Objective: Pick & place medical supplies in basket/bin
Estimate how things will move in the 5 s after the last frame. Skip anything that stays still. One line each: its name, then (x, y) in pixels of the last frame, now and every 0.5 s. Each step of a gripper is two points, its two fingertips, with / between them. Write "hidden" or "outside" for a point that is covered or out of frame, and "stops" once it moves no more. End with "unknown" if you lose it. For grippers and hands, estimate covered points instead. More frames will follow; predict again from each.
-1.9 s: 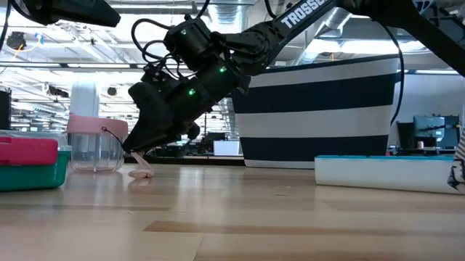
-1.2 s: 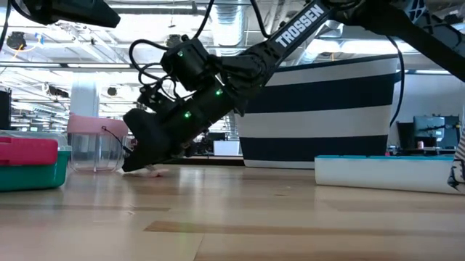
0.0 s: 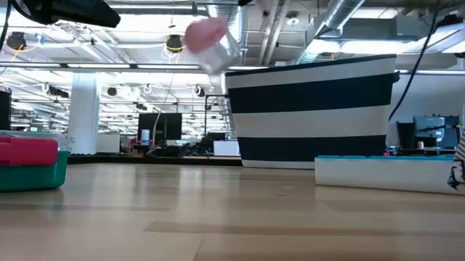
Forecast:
robot's left gripper: (118, 25)/(120, 22) (118, 24)/(120, 22) (118, 24)/(120, 22) (117, 25)/(120, 23) (117, 25)/(120, 23) (119, 23)/(121, 21) (119, 23)/(120, 18) outside outside outside outside
robot's right gripper: (241, 5)/(241, 5) (303, 33)/(303, 33) (313, 87)/(313, 86) (322, 109)/(325, 107) (321, 64)/(325, 63) (325, 0)/(328, 4) outside outside outside stops

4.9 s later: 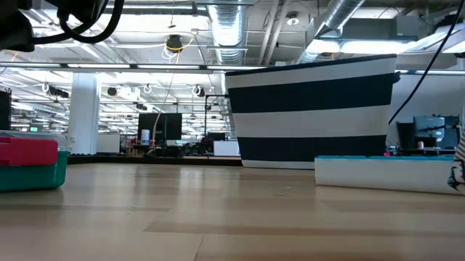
green box with pink latch: (31, 161) (31, 161) (29, 160) (33, 160) (37, 160) (38, 160) (41, 159) (108, 130) (212, 82) (284, 58) (302, 68)
robot's left gripper: outside outside outside outside outside outside outside (101, 123)/(101, 123) (257, 42)/(257, 42) (288, 70)/(289, 70) (299, 77)/(300, 78)
robot's right gripper: outside outside outside outside outside outside outside outside outside outside (312, 32)/(315, 33)

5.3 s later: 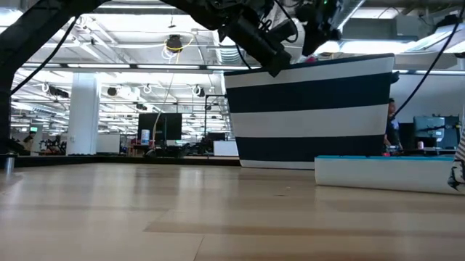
white and blue pill organizer: (392, 173) (392, 173) (392, 173) (392, 173) (392, 173) (392, 173) (392, 173) (392, 173) (392, 173) (377, 174) (325, 176)
robot's left gripper: (297, 77)/(299, 78) (288, 84)/(290, 85) (294, 74)/(296, 74) (287, 76)/(289, 77) (285, 33)/(288, 33) (243, 6)/(245, 6) outside outside (186, 30)/(188, 30) (215, 48)/(216, 46) (217, 49)/(219, 46)
robot's right gripper: (303, 56)/(306, 57) (300, 79)/(300, 79) (300, 72)/(300, 72) (306, 68)/(306, 68) (332, 35)/(332, 35) outside outside outside outside outside (359, 114)/(358, 114)

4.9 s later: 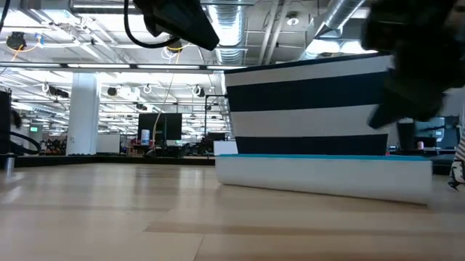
white and blue pill organizer: (325, 176) (323, 176) (323, 176) (323, 176) (317, 174) (315, 175) (317, 178) (316, 178) (312, 175) (318, 173) (278, 186)
robot's left gripper: (216, 47)/(218, 45) (252, 96)/(255, 96) (266, 106)/(269, 104) (255, 121)/(259, 120) (253, 125)/(257, 124) (229, 153)/(232, 153) (245, 131)/(249, 129) (221, 156)/(223, 155) (213, 161)/(215, 161) (218, 155)/(221, 156) (230, 154)/(233, 154)
robot's right gripper: (379, 127)/(379, 128) (325, 86)/(325, 86) (318, 116)/(317, 121) (326, 126)/(324, 138) (323, 141)/(325, 155) (309, 147)/(310, 168) (308, 145)/(309, 166) (323, 147)/(321, 169) (320, 144)/(321, 167) (312, 140)/(313, 167) (275, 152)/(279, 183)

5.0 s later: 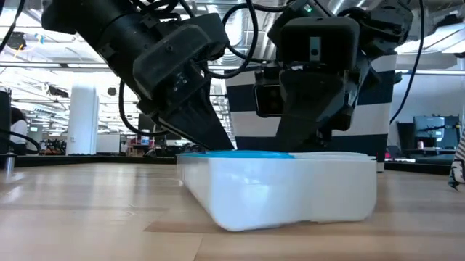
white and blue pill organizer: (278, 186) (266, 185) (261, 184) (254, 176) (244, 154) (251, 155) (253, 159) (257, 151) (251, 117) (251, 28) (274, 6)
robot's left gripper: (230, 154)/(233, 154) (208, 105)/(210, 102) (192, 185)/(194, 187) (178, 189)/(178, 189) (159, 201)/(159, 201) (176, 191)/(176, 191) (189, 178)/(189, 179) (197, 167)/(197, 167) (191, 116)/(191, 116) (198, 22)/(198, 22) outside
robot's right gripper: (275, 152)/(279, 183) (268, 150)/(273, 180) (267, 152)/(274, 182) (250, 137)/(259, 172) (226, 85)/(234, 131) (246, 131)/(255, 166) (243, 131)/(252, 165) (245, 129)/(251, 159) (233, 78)/(234, 108) (236, 5)/(234, 31) outside

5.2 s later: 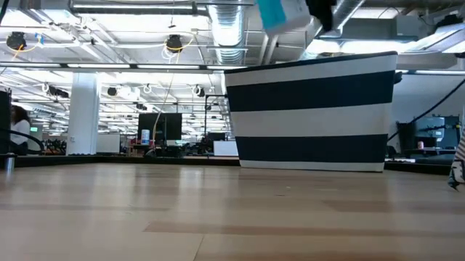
robot's left gripper: outside outside outside outside (106, 14)/(106, 14) (107, 33)/(107, 33) outside (116, 13)/(116, 13) (104, 34)/(104, 34) (108, 29)/(108, 29) (117, 55)/(117, 55)
robot's right gripper: outside/(280, 3) (319, 90)/(328, 91) (308, 97)/(319, 97) outside outside (387, 6)/(374, 18) (390, 37)/(374, 47) (392, 43)/(375, 51) (400, 43)/(379, 51) (383, 50)/(368, 57) (376, 57)/(364, 67)

